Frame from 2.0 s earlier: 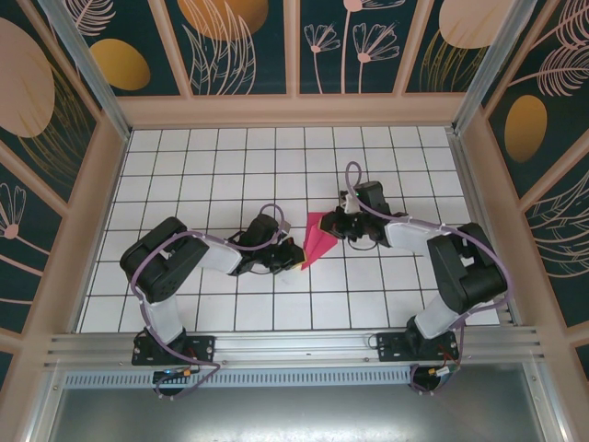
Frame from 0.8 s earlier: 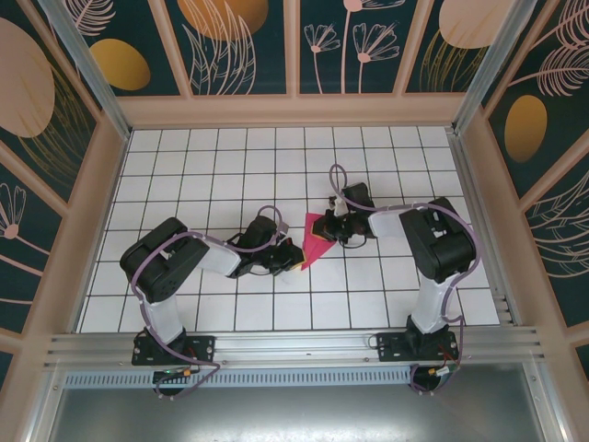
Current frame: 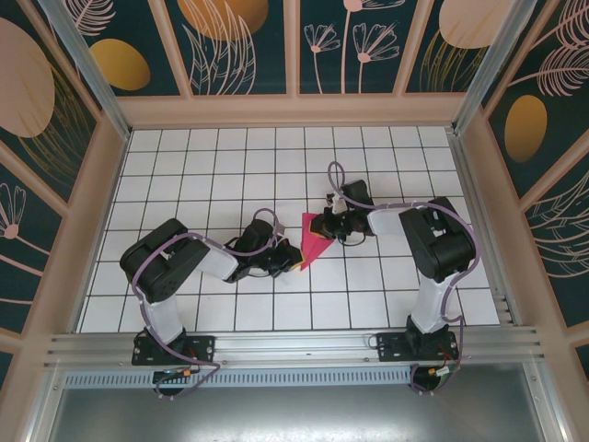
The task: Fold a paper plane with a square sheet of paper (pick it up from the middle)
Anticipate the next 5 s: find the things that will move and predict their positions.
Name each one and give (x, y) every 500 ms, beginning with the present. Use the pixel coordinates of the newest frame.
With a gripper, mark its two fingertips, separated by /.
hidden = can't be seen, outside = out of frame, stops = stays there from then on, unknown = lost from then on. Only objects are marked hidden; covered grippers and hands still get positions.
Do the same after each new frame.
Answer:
robot's left gripper: (304, 260)/(304, 260) (303, 260)/(304, 260) (294, 250)/(301, 246) (307, 241)/(308, 241) (307, 254)/(308, 253) (308, 261)/(309, 260) (308, 268)/(309, 268) (307, 244)/(308, 243) (307, 248)/(308, 247) (305, 257)/(307, 256) (306, 262)/(308, 261)

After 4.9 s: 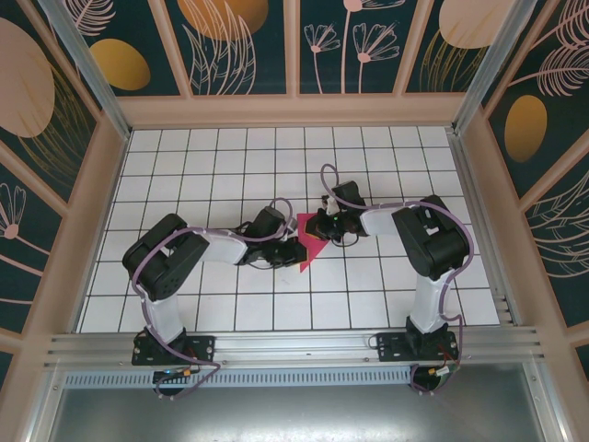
pink folded paper: (312, 236) (312, 236) (312, 237) (311, 242) (311, 242) (311, 243) (311, 245) stops
robot's left gripper: (306, 260)/(308, 260) (304, 269)/(306, 268) (296, 273)/(298, 273) (303, 252)/(304, 252) (310, 249)/(311, 248) (310, 254)/(311, 253) (309, 258)/(310, 258) (307, 260)/(308, 259) stops
robot's right gripper: (305, 232)/(306, 233) (305, 232)/(306, 233) (306, 233)/(307, 233) (307, 239)/(308, 240) (307, 239)/(308, 240) (307, 239)/(308, 240) (307, 239)/(308, 240) (309, 231)/(310, 231) (307, 240)/(308, 240) (322, 217)/(324, 218) (315, 211)/(316, 212)

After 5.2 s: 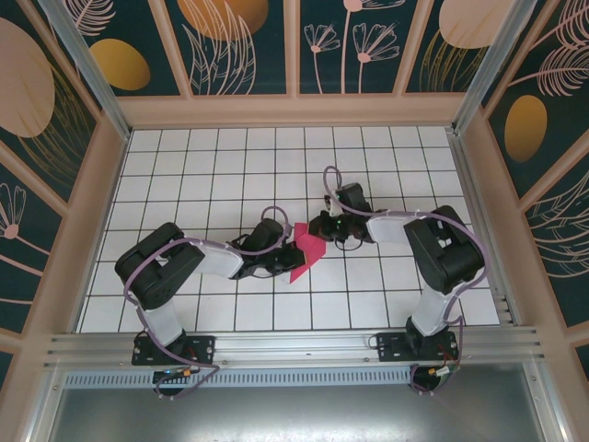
robot's left gripper: (304, 263)/(305, 262) (304, 263)/(304, 262) (303, 263)/(304, 263) (303, 263)/(304, 263) (303, 263)/(304, 263) (309, 252)/(310, 252) (294, 268)/(296, 268) (312, 242)/(313, 242) (309, 244)/(310, 244) (307, 248)/(308, 247) (304, 258)/(305, 258)
robot's right gripper: (309, 231)/(309, 231) (314, 231)/(314, 231) (325, 216)/(326, 216) (313, 221)/(314, 222) (309, 240)/(309, 241) stops

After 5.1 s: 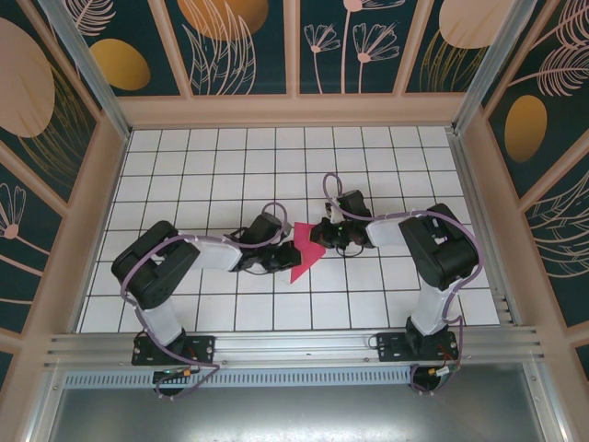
robot's left gripper: (300, 263)/(301, 263) (295, 277)/(297, 276) (289, 286)/(291, 286) (296, 251)/(300, 250) (290, 248)/(298, 247) stops
robot's right gripper: (310, 239)/(310, 239) (310, 239)/(310, 239) (310, 239)/(310, 239) (309, 237)/(310, 237) (321, 235)/(326, 238) (323, 244)/(329, 248) (320, 245)/(325, 249) (322, 244)/(328, 248) (319, 245)/(325, 249) (315, 241)/(321, 246) (306, 234)/(313, 240)

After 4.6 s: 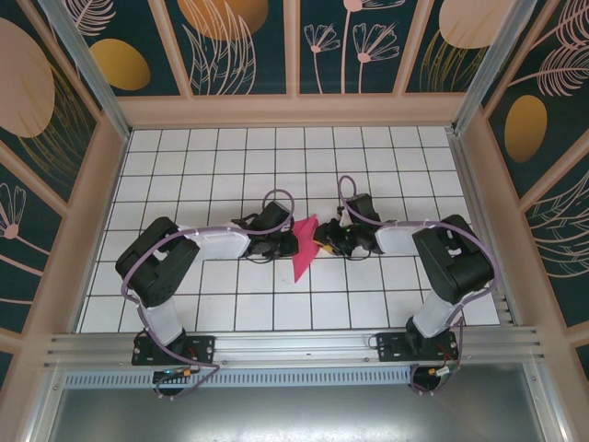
pink folded paper: (304, 244) (300, 241) (298, 240) (302, 241) (301, 240) (303, 234) (315, 221) (316, 230) (307, 229) (304, 231) (306, 236)
robot's left gripper: (291, 250)/(296, 250) (291, 250)/(295, 249) (291, 250)/(295, 249) (291, 250)/(295, 249) (291, 250)/(294, 249) (289, 251)/(294, 249) (267, 233)/(273, 230) (233, 233)/(240, 228) (234, 238)/(242, 233) (254, 236)/(263, 231) (266, 237)/(275, 233)
robot's right gripper: (313, 239)/(320, 244) (306, 234)/(312, 240) (302, 234)/(309, 241) (303, 242)/(311, 251) (301, 234)/(306, 239) (300, 235)/(300, 235) (328, 201)/(328, 201) (313, 227)/(316, 226) (298, 213)/(313, 214) (310, 215)/(314, 217) (317, 230)/(320, 233)

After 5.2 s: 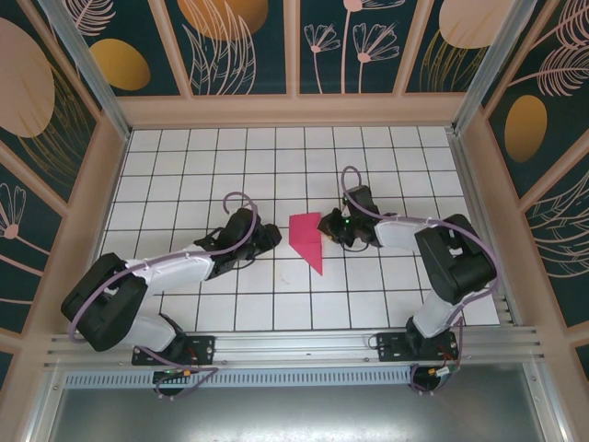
pink folded paper: (306, 238) (306, 238) (306, 238) (308, 238) (309, 239) (309, 239) (314, 239) stops
robot's left gripper: (269, 238)/(277, 234) (278, 237)/(287, 233) (283, 237)/(292, 233) (283, 239)/(292, 234) (287, 239)/(296, 234) (289, 241)/(299, 236) (294, 241)/(303, 235) (291, 239)/(301, 233) (294, 239)/(304, 233) (297, 238)/(307, 232) (304, 234)/(309, 230)
robot's right gripper: (319, 229)/(323, 231) (313, 230)/(315, 231) (314, 243)/(316, 243) (319, 252)/(320, 253) stops

